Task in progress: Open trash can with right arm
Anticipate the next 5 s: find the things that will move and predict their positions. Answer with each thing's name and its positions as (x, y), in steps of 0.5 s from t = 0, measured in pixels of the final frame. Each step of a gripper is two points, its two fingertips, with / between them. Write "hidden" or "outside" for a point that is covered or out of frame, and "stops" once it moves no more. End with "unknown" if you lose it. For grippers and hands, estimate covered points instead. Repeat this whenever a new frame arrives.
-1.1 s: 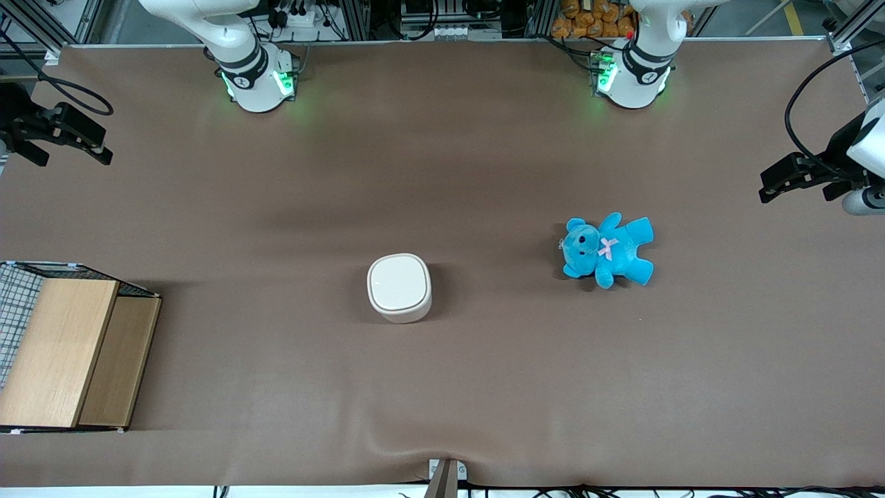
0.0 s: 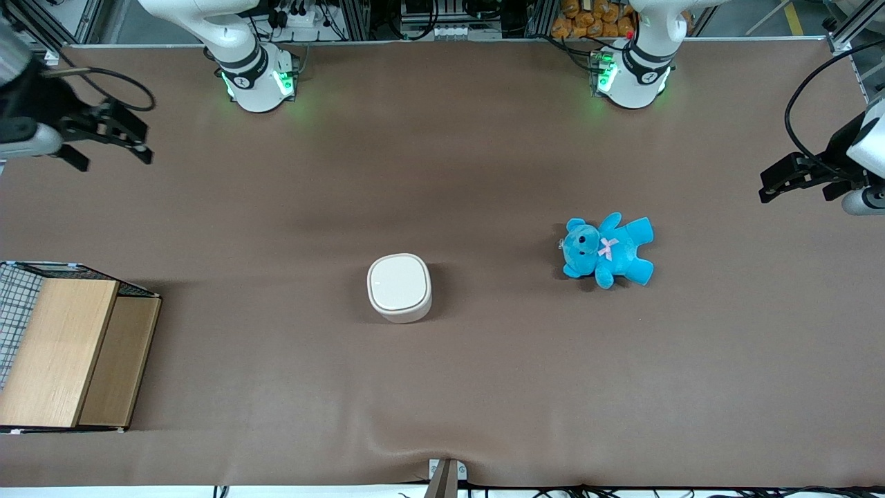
gripper: (93, 167)/(151, 160) (192, 184)/(245, 178) (280, 210)/(299, 208) (337, 236)/(337, 236) (351, 260)/(352, 259) (363, 280)/(363, 279) (375, 286)/(375, 286) stops

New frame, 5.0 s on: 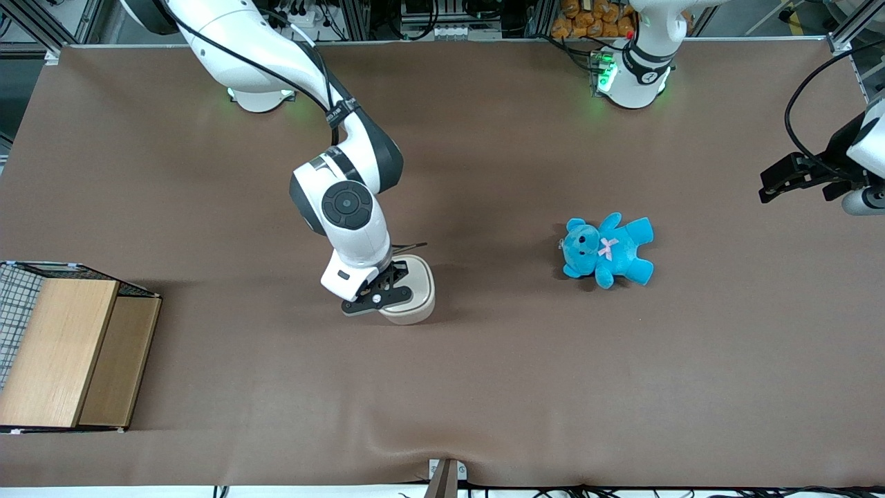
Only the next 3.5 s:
gripper: (381, 290)/(381, 289) (380, 290)/(381, 290) (381, 290)/(381, 290) (378, 281)/(378, 281) (344, 268)/(354, 267) (220, 220)/(270, 219) (60, 184)/(122, 183) (36, 168)/(97, 169)

